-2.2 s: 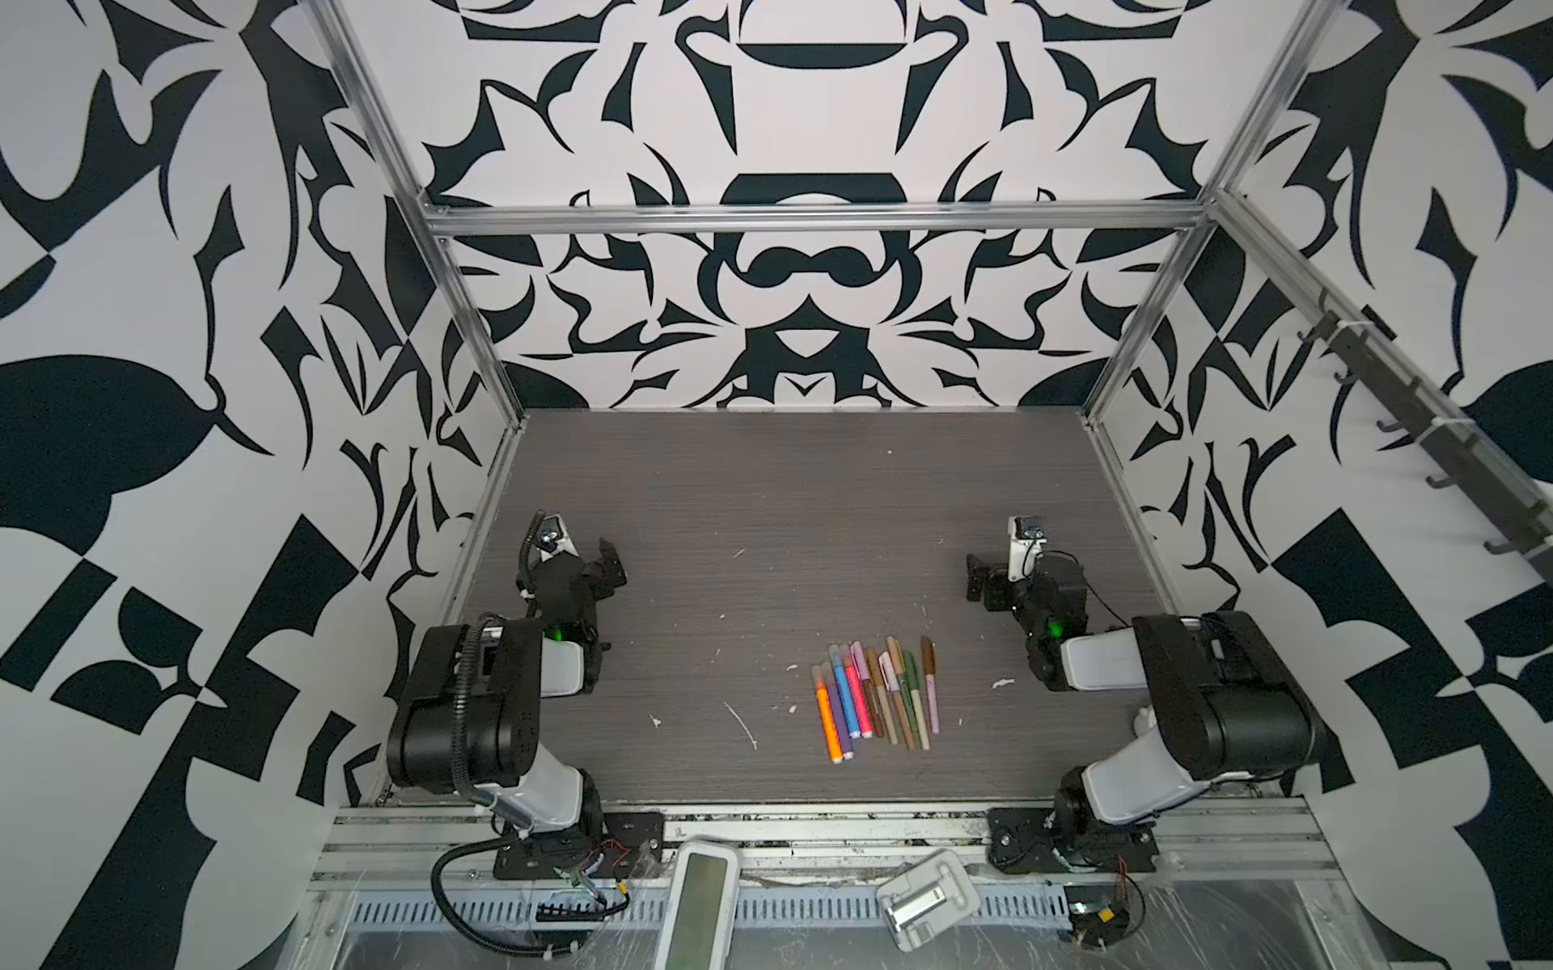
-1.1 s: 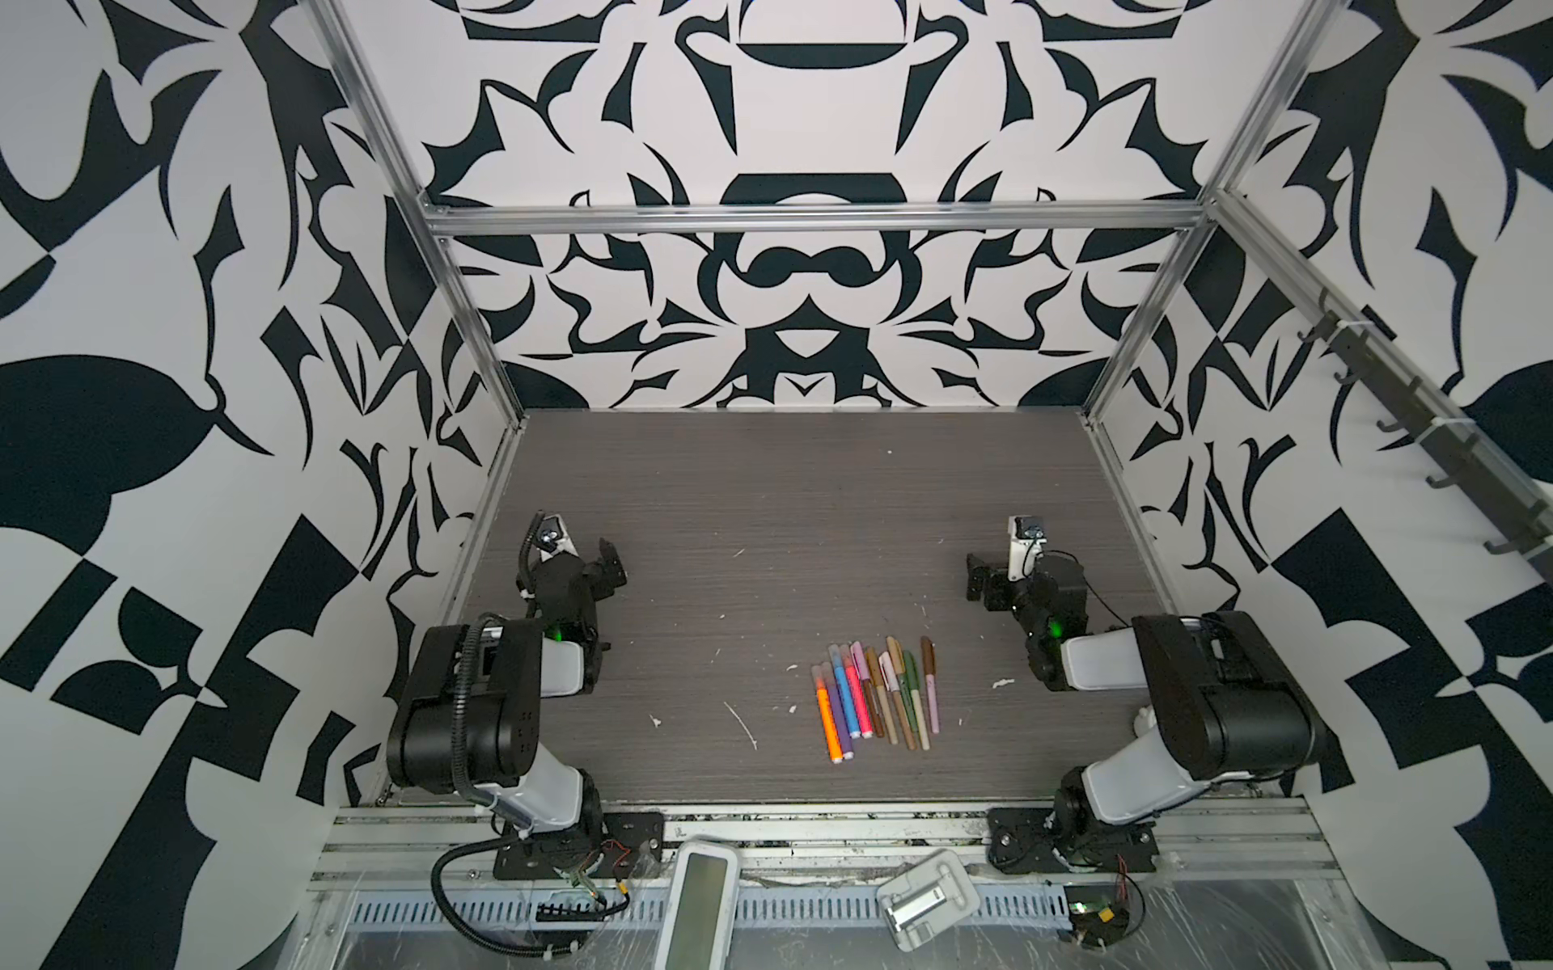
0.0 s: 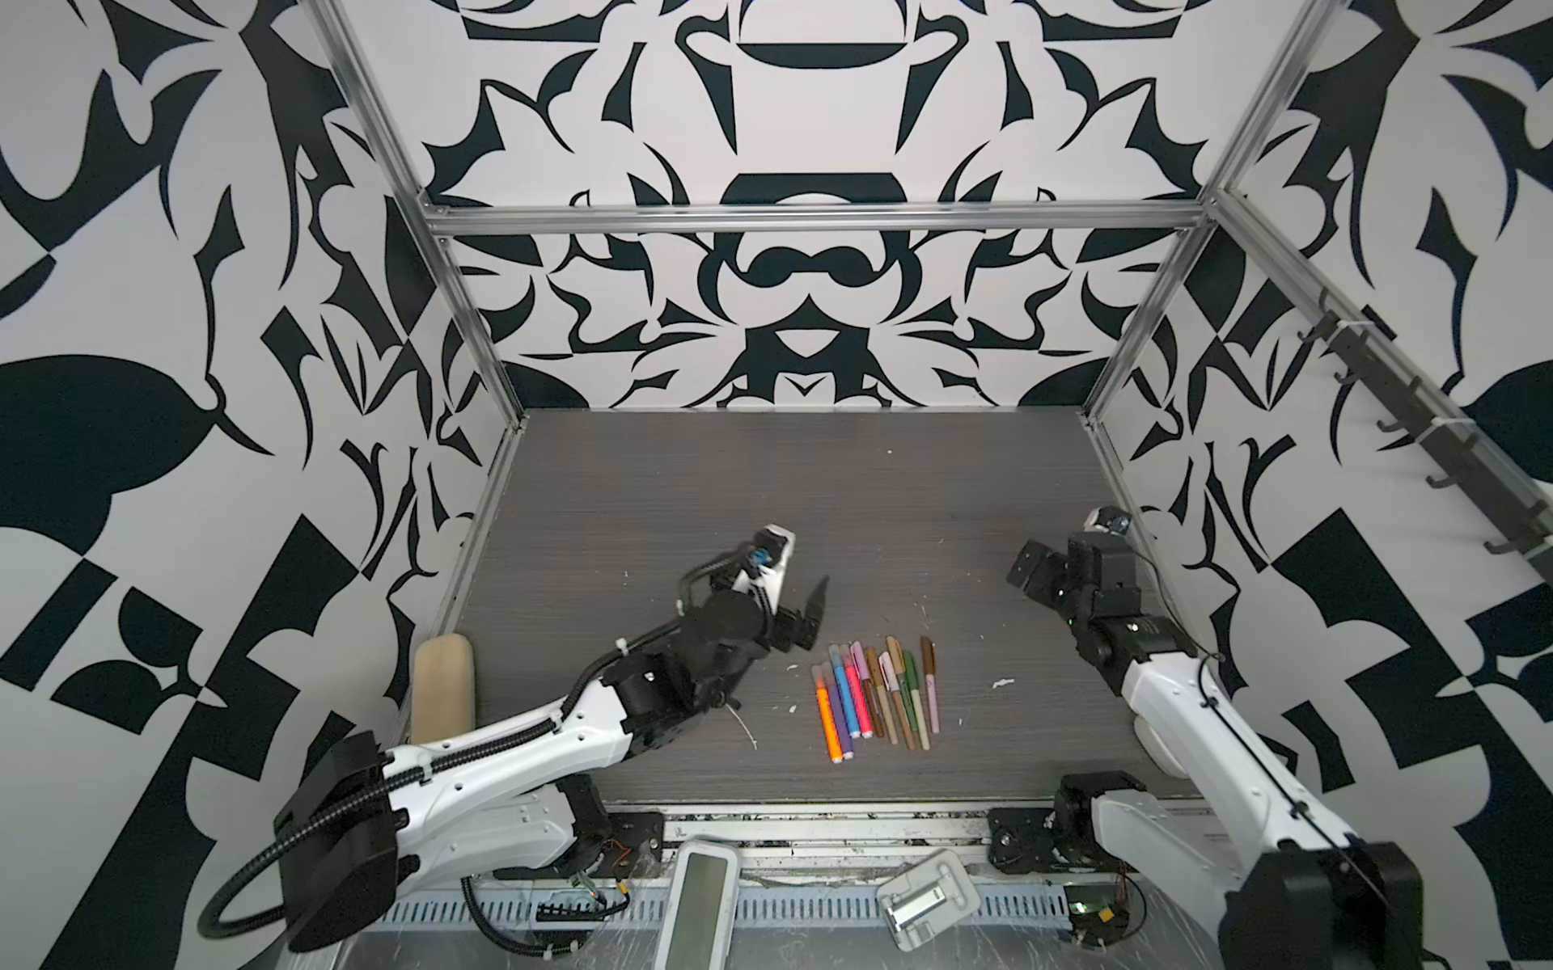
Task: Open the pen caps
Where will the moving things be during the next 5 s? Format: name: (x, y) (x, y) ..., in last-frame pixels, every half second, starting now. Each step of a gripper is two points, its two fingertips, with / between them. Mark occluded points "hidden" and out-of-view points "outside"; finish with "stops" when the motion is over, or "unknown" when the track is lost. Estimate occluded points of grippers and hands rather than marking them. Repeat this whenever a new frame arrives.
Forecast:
pink pen body: (932, 696) hidden hidden hidden hidden hidden (825, 694) (821, 692) (815, 698) (811, 706) (827, 697)
brown pen cap: (927, 655) hidden hidden hidden hidden hidden (811, 657) (807, 655) (801, 661) (783, 642) (729, 545)
robot's left gripper: (760, 549)/(826, 580) (704, 620)/(771, 632) (668, 640)/(734, 641) (669, 651)/(735, 650) (671, 659)/(737, 656) (717, 653)/(774, 652) (777, 646)/(809, 634) (795, 650)/(817, 640) (807, 644)/(812, 642) (796, 642)/(801, 639) (717, 515)/(722, 511)
robot's right gripper: (1021, 555)/(1081, 584) (946, 669)/(982, 677) (932, 700)/(949, 700) (924, 697)/(938, 697) (933, 702)/(937, 702) (910, 680)/(915, 679) (834, 703)/(837, 702) (820, 699)/(823, 698) (808, 702)/(827, 697) (796, 697)/(796, 697) (817, 725)/(820, 724)

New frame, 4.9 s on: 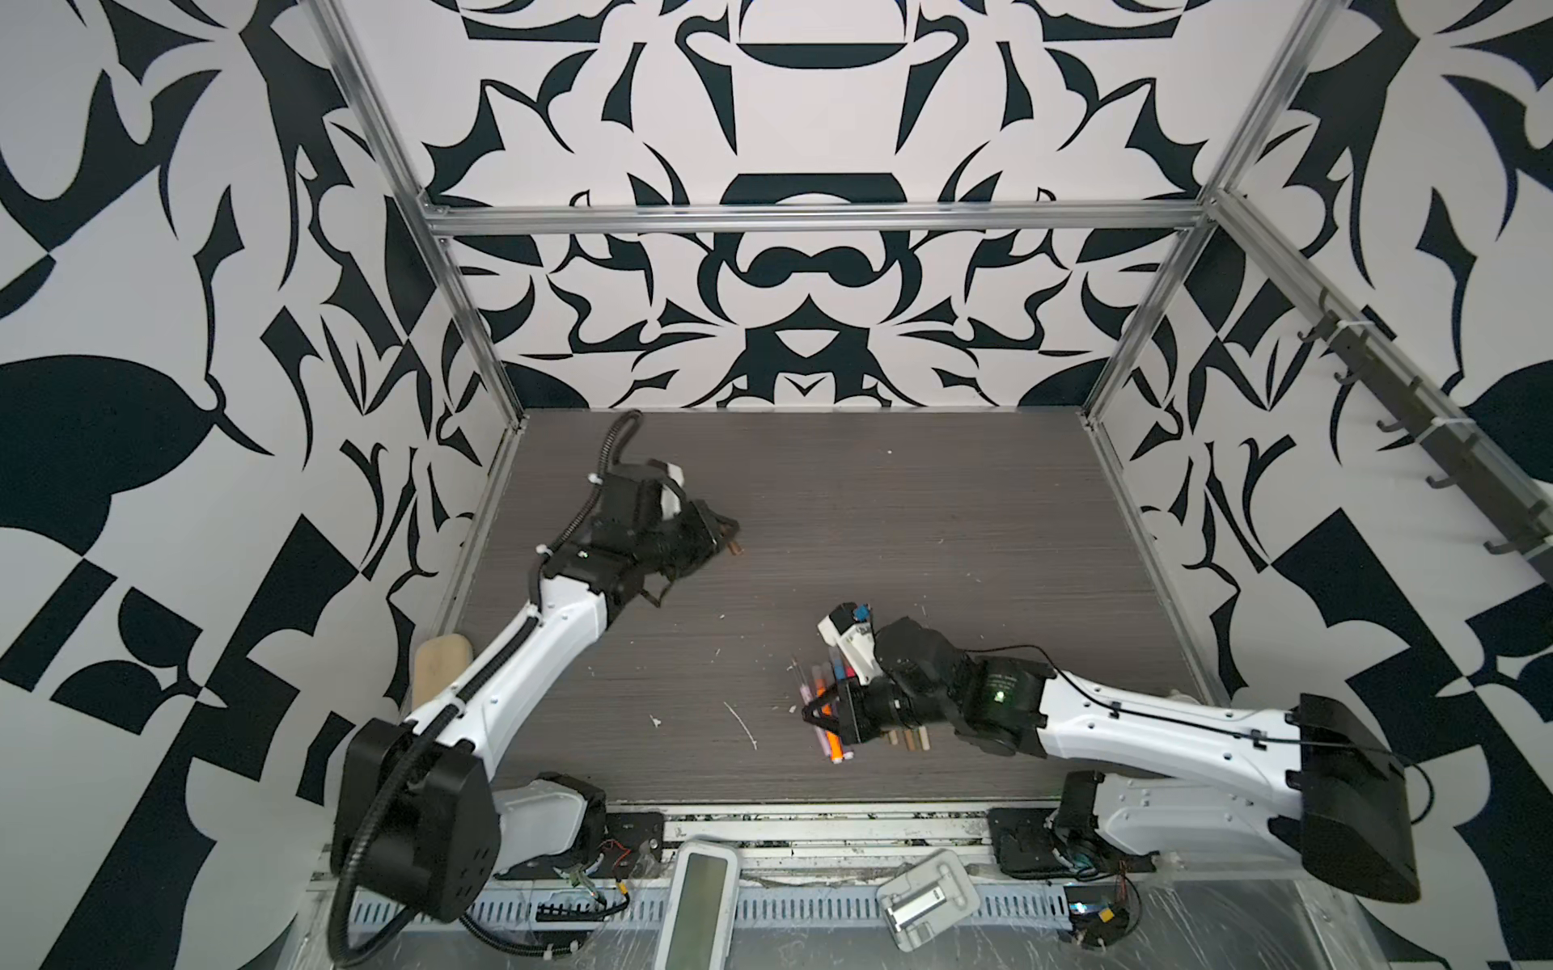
pink pen body: (813, 708) (883, 652) (886, 596) (879, 560) (867, 556) (871, 559) (876, 563) (858, 571) (839, 575) stops
brown pen cap: (730, 541) (723, 560) (761, 563) (787, 565) (794, 567) (800, 571) stops
robot's left gripper: (733, 530)/(738, 527) (725, 554)/(730, 551) (767, 558)/(773, 556) (787, 561)/(793, 559) (796, 564)/(801, 562) (803, 569)/(811, 566) (803, 569)/(818, 563) (793, 556)/(812, 550) (753, 600)/(773, 596) (693, 625)/(717, 626) (685, 636)/(709, 637)
robot's right gripper: (807, 714)/(810, 713) (876, 656)/(879, 656) (923, 594)/(927, 594) (867, 562)/(870, 563) (856, 560)/(868, 562) (846, 562)/(875, 564) (848, 564)/(877, 566) (852, 552)/(882, 554) (858, 568)/(888, 569) (913, 689)/(927, 688) (919, 720)/(931, 720)

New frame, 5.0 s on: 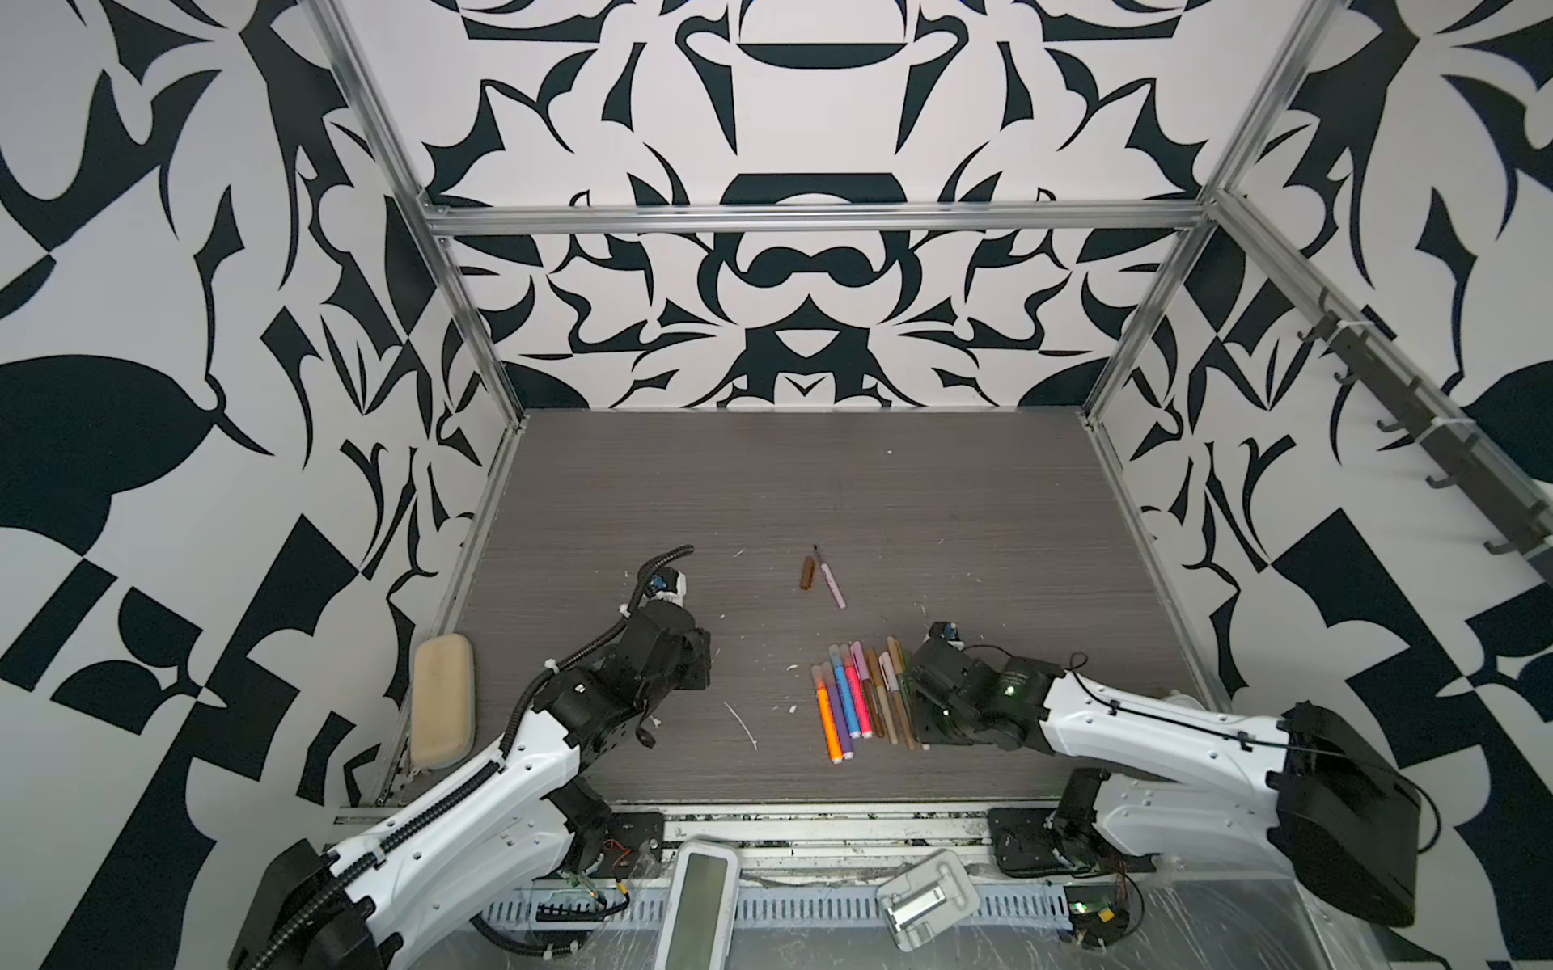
beige pen body: (920, 713) hidden hidden hidden (854, 711) (811, 713) (818, 712) (821, 707) (828, 698) stops
green pen cap: (910, 669) (905, 670) (894, 670) (884, 671) (844, 670) (799, 672) (806, 671) (806, 666) (813, 660) stops
robot's left gripper: (685, 637)/(709, 637) (684, 630)/(706, 630) (683, 631)/(706, 631) (703, 627)/(730, 623) (775, 634)/(799, 630) (797, 649)/(817, 647) (787, 647)/(810, 644) (794, 653)/(814, 649) (810, 646)/(827, 638) (830, 645)/(836, 642) (833, 650)/(839, 647)
robot's right gripper: (918, 720)/(930, 720) (919, 725)/(929, 725) (915, 720)/(920, 720) (908, 713)/(912, 713) (837, 726)/(841, 726) (805, 718)/(809, 718) (823, 717)/(827, 717) (820, 713)/(823, 713) (826, 705)/(829, 705) (828, 704)/(836, 703) (828, 704)/(843, 702)

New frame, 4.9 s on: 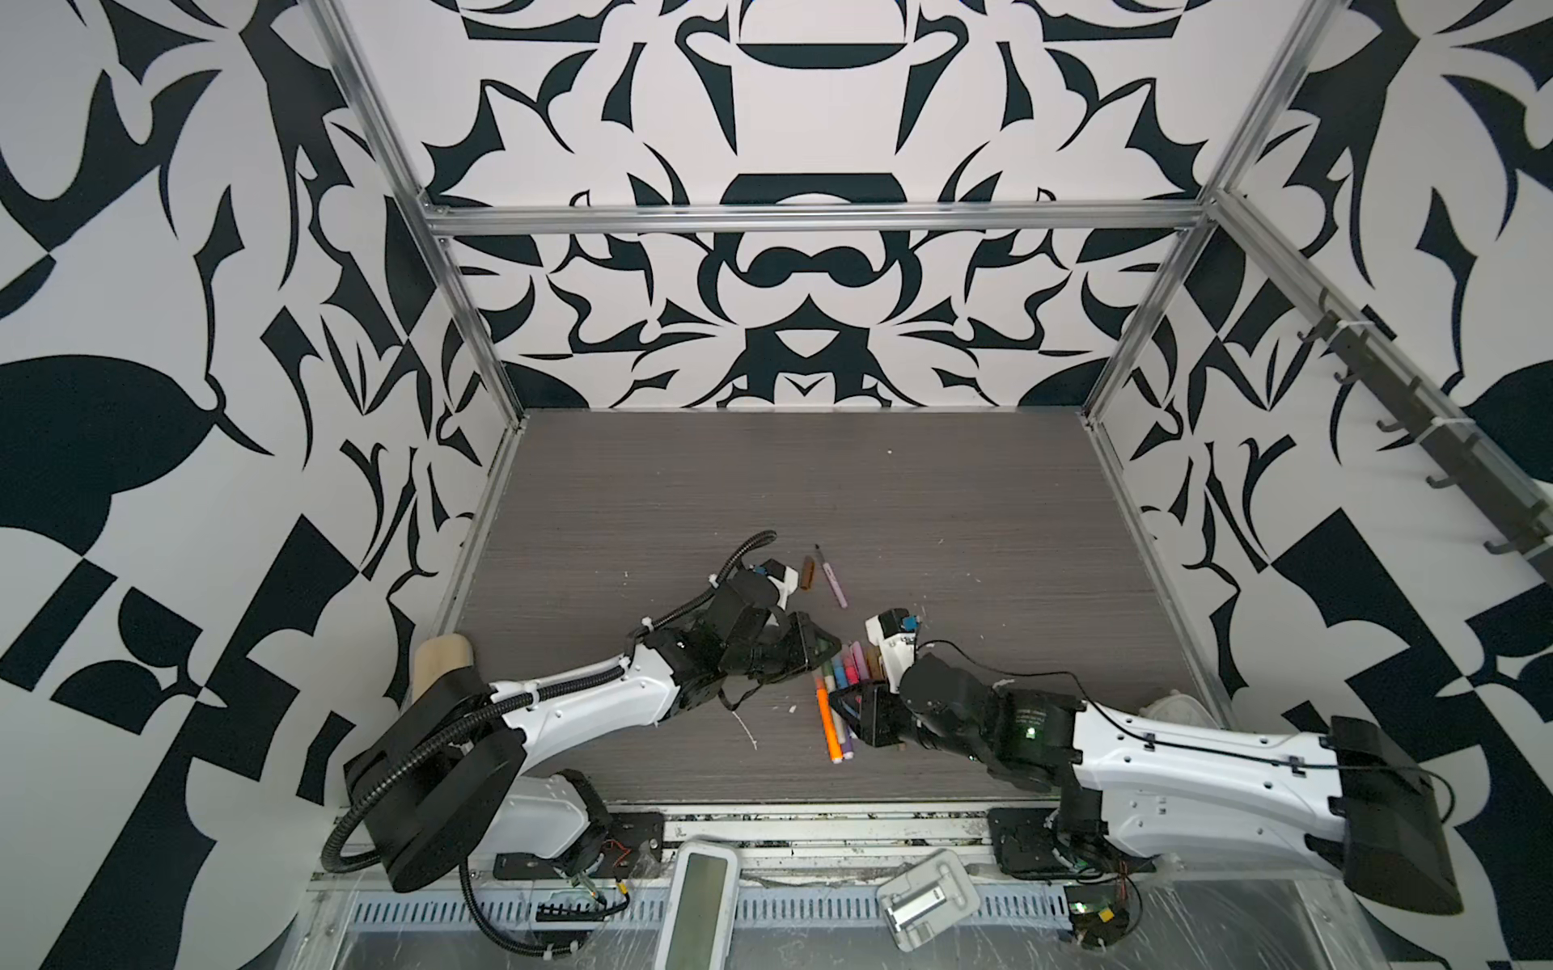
beige pen body: (835, 696) (837, 698) (869, 689) (903, 661) (871, 594) (848, 582) (843, 579) (841, 577) (846, 578) (842, 589) (841, 589)
green pen cap: (825, 660) (825, 662) (791, 497) (764, 538) (770, 567) (783, 575) (782, 575) (787, 578) stops
robot's left gripper: (834, 648)/(840, 646) (833, 648)/(839, 646) (792, 498)/(798, 495) (767, 532)/(774, 530) (776, 566)/(782, 563) (782, 569)/(794, 563) (787, 570)/(799, 564) (794, 573)/(806, 566) (794, 575)/(806, 566) (792, 570)/(804, 560) (782, 583)/(796, 573)
robot's right gripper: (830, 699)/(843, 698) (829, 705)/(831, 705) (858, 694)/(860, 694) (898, 674)/(901, 674) (854, 586)/(857, 586) (839, 586)/(848, 587) (820, 578)/(839, 582) (809, 571)/(843, 578) (816, 581)/(846, 585) (806, 586)/(846, 579) (824, 595)/(862, 588)

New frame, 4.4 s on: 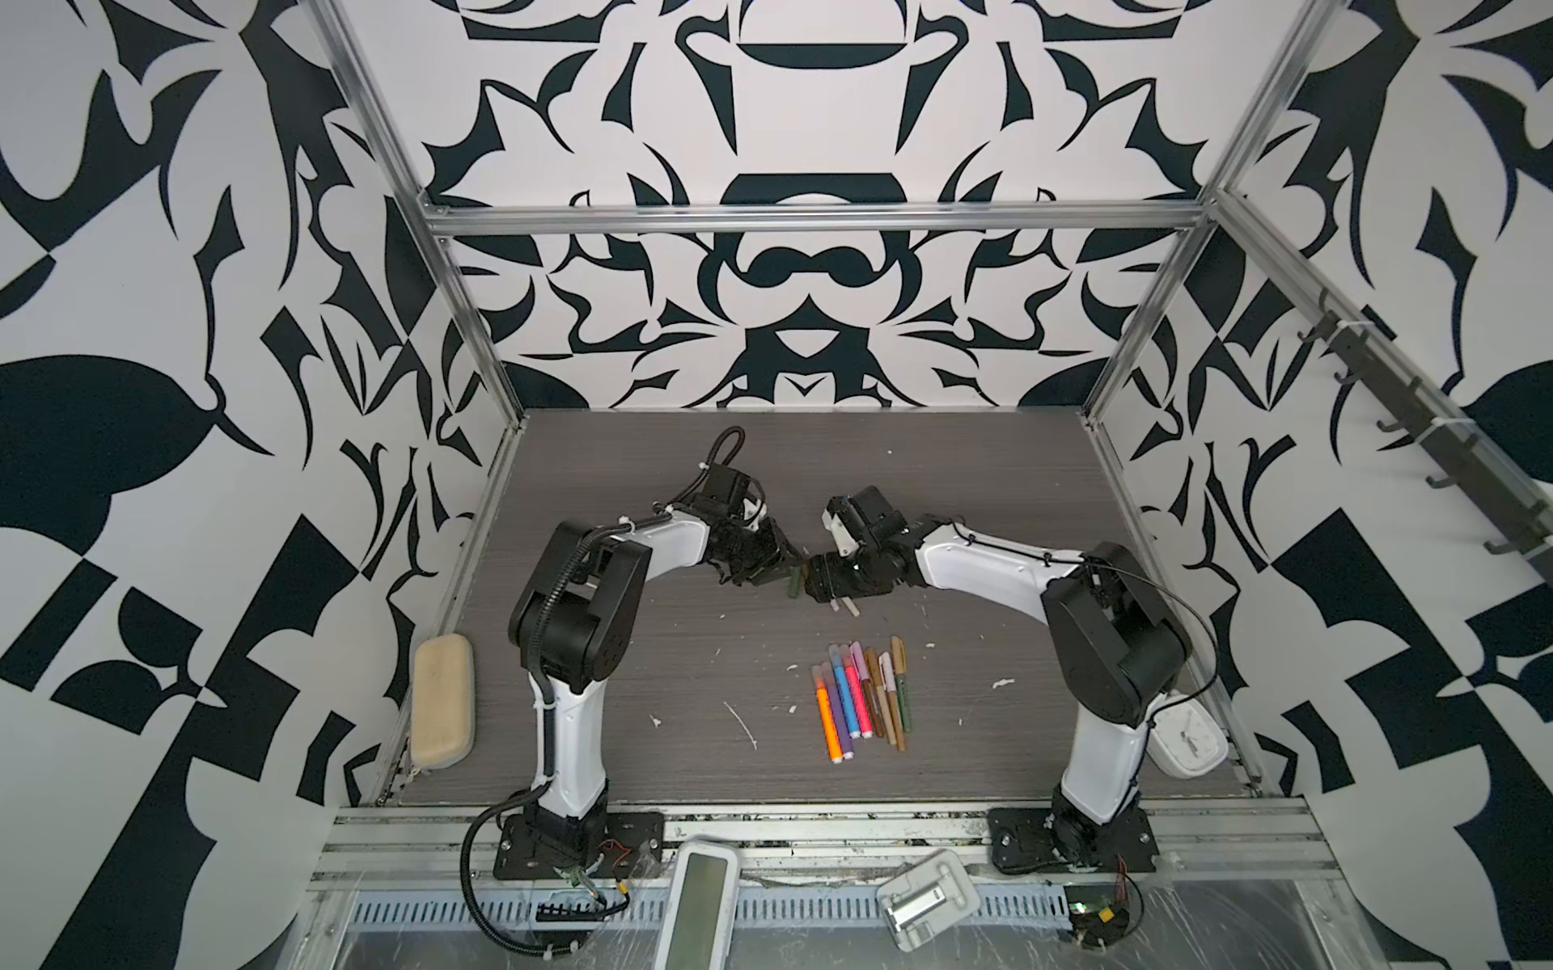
dark green pen body: (903, 696) (902, 696) (901, 696) (900, 696) (898, 694) hidden (939, 657) (949, 655) (912, 647) (922, 626) (917, 627)
tan pen cap: (898, 655) hidden hidden hidden (888, 652) (914, 643) (937, 623) (956, 616) (912, 609) (928, 586) (922, 587)
robot's left gripper: (792, 571)/(805, 560) (786, 578)/(799, 568) (733, 620)/(750, 615) (695, 645)/(716, 641) stops
robot's right gripper: (807, 588)/(846, 582) (809, 588)/(848, 580) (900, 670)/(927, 667) (900, 703)/(922, 702) (913, 707)/(928, 707) (932, 703)/(936, 703) (940, 683)/(944, 683) (941, 672)/(944, 673) (909, 661)/(913, 661) (917, 627)/(919, 627) (920, 663)/(922, 664)

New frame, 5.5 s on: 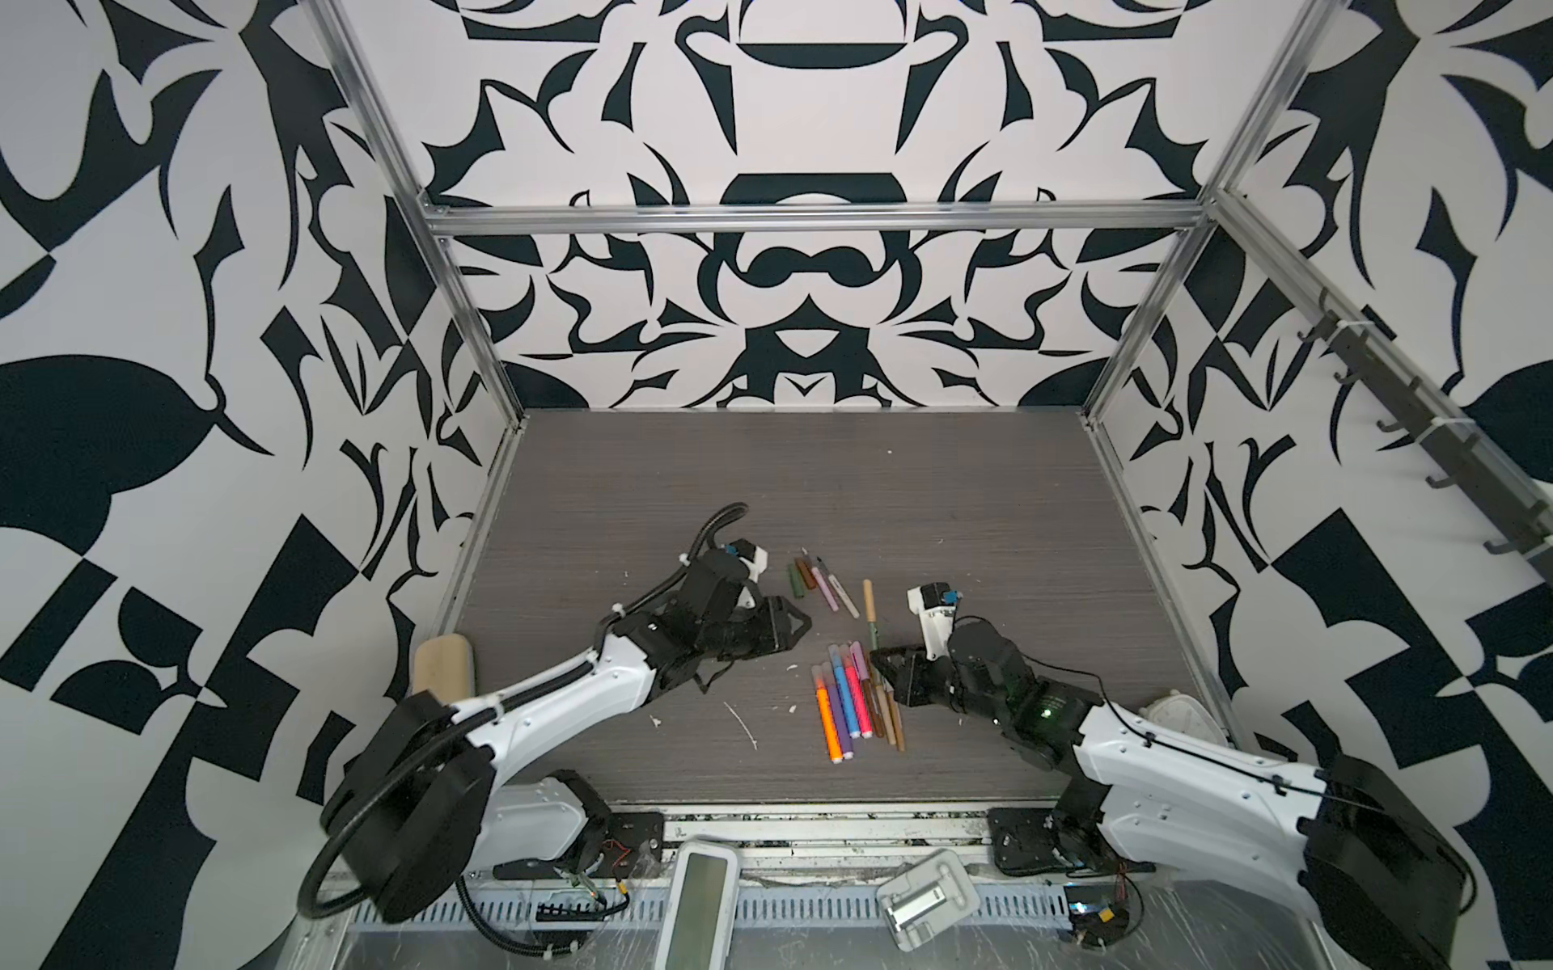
tan pen cap: (869, 599) (874, 604) (874, 608) (876, 612) (879, 617) (860, 594) (755, 461) (764, 510) (773, 560) (779, 580) (781, 578)
robot's left gripper: (791, 628)/(814, 623) (853, 603)/(875, 598) (866, 607)/(887, 603) (883, 594)/(888, 593) (884, 604)/(890, 603) (884, 606)/(890, 605) (754, 447)/(760, 445) (757, 558)/(763, 556) (773, 567)/(778, 565) stops

